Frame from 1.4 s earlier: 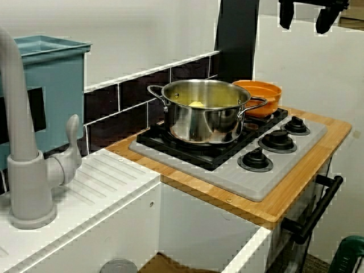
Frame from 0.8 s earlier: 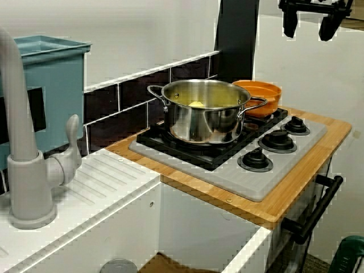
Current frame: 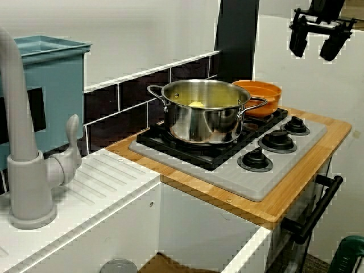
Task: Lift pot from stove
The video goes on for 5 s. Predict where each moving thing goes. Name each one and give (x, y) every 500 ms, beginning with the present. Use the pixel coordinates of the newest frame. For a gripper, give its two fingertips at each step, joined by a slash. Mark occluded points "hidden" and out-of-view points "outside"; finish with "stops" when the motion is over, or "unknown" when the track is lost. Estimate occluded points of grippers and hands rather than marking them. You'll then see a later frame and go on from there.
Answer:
black robot gripper: (298, 56)/(327, 60) (291, 58)/(319, 61) (285, 60)/(310, 62) (279, 68)/(303, 70) (273, 79)/(297, 82) (267, 90)/(291, 95) (267, 95)/(288, 100) (268, 99)/(286, 103) (269, 102)/(284, 107) (269, 104)/(282, 108) (269, 105)/(280, 108)

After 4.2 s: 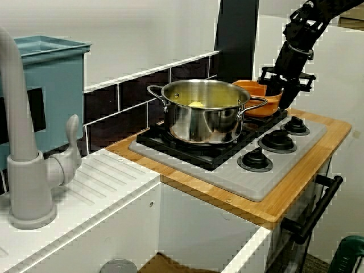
orange pot: (255, 99) (255, 100) (254, 101) (255, 99) (257, 94) (259, 88) (261, 76) (264, 64) (270, 53) (274, 44) (275, 39)
black robot gripper: (269, 104)/(283, 108) (269, 105)/(281, 108) (269, 105)/(280, 108) (270, 103)/(281, 106) (273, 98)/(284, 101) (275, 92)/(286, 95) (278, 80)/(289, 82) (281, 67)/(292, 70) (286, 57)/(298, 60) (291, 47)/(303, 50) (291, 42)/(303, 45)

